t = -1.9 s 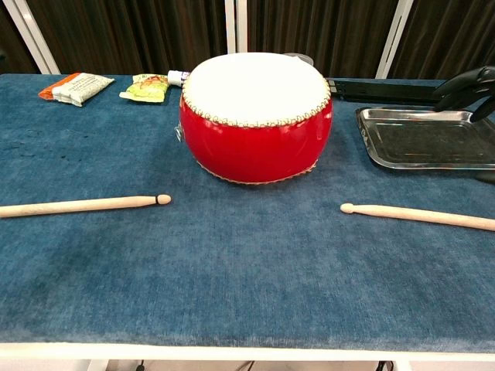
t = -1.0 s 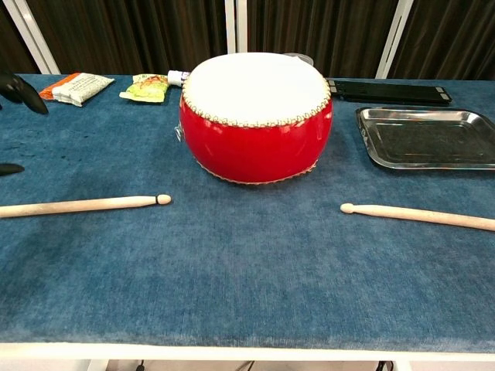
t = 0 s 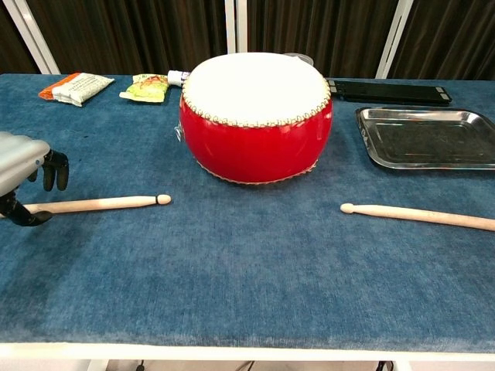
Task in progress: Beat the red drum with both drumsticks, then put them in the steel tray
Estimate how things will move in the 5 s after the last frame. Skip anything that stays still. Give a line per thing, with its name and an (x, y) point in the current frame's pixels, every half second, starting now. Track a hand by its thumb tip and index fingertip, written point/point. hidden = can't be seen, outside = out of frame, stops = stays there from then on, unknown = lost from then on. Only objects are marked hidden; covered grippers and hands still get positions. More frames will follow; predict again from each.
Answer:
wooden drumstick with black ring: (82, 206) (83, 205) (81, 205) (83, 199) (90, 165) (118, 150) (119, 153) (116, 156) (110, 154) (88, 109) (108, 77)
plain wooden drumstick: (428, 216) (428, 216) (428, 216) (428, 216) (428, 216) (428, 216) (428, 216) (428, 216) (426, 212) (418, 175) (429, 45)
left robot hand: (53, 214)/(62, 190) (50, 214)/(57, 198) (49, 213)/(53, 202) (49, 209)/(53, 197) (52, 181)/(57, 166) (74, 167)/(80, 153) (74, 169)/(81, 155) (71, 172)/(78, 157) (66, 169)/(72, 155) (44, 131)/(49, 115) (60, 95)/(64, 80)
right robot hand: outside outside outside outside outside (476, 222)/(469, 203) (468, 225)/(464, 211) (464, 226)/(461, 215) (461, 223)/(462, 213) (462, 186)/(459, 171) (486, 61)/(483, 43)

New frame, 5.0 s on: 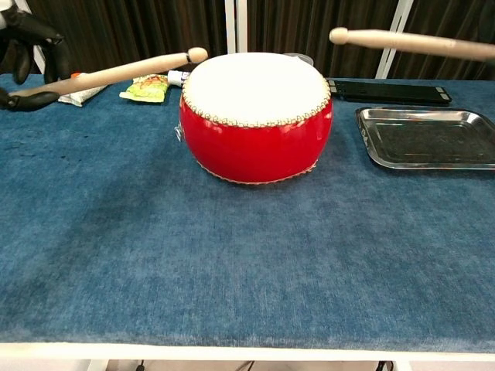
wooden drumstick with black ring: (108, 77) (156, 49) (179, 76) (174, 71) (168, 64) (166, 59) (141, 14) (144, 13) (157, 22) (178, 35) (209, 28)
plain wooden drumstick: (429, 45) (394, 37) (367, 29) (364, 29) (363, 13) (373, 41) (442, 70) (446, 111) (438, 138) stops
left robot hand: (60, 95)/(64, 80) (107, 51)/(116, 36) (141, 77)/(150, 65) (138, 72)/(146, 60) (133, 67)/(141, 54) (129, 63)/(137, 50) (98, 25)/(105, 9) (100, 25)/(106, 9) (114, 34)/(119, 18) (137, 43)/(143, 28) (168, 35)/(166, 21)
right robot hand: (486, 61)/(483, 43) (437, 38)/(435, 23) (413, 27)/(411, 13) (405, 30)/(412, 16) (403, 18)/(412, 5) (411, 45)/(421, 30) (481, 75)/(483, 60) (481, 116)/(478, 103) (481, 143)/(457, 109) (493, 120)/(463, 75) outside

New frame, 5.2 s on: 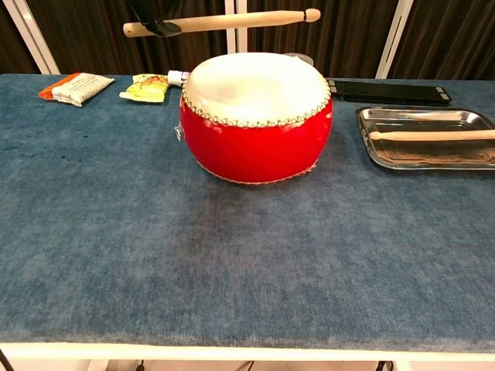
wooden drumstick with black ring: (222, 22) (225, 20) (225, 20) (225, 17) (224, 12) (223, 8) (268, 0) (458, 27) (459, 114) (442, 121) (430, 121)
left robot hand: (182, 29)/(174, 15) (185, 27)/(176, 14) (186, 27)/(176, 14) (185, 27)/(175, 13) (176, 27)/(168, 9) (153, 28)/(150, 0) (90, 28)/(89, 0) (24, 29)/(15, 0) (22, 21)/(12, 0) (14, 29)/(4, 0) (9, 41)/(7, 5)
right robot hand: outside (278, 15)/(288, 3) (253, 24)/(265, 7) (245, 21)/(256, 6) (237, 15)/(248, 1) (234, 12)/(247, 0) (292, 2)/(302, 0) (493, 29)/(493, 14) (493, 115)/(489, 102) (466, 120)/(462, 110) (465, 125)/(446, 107)

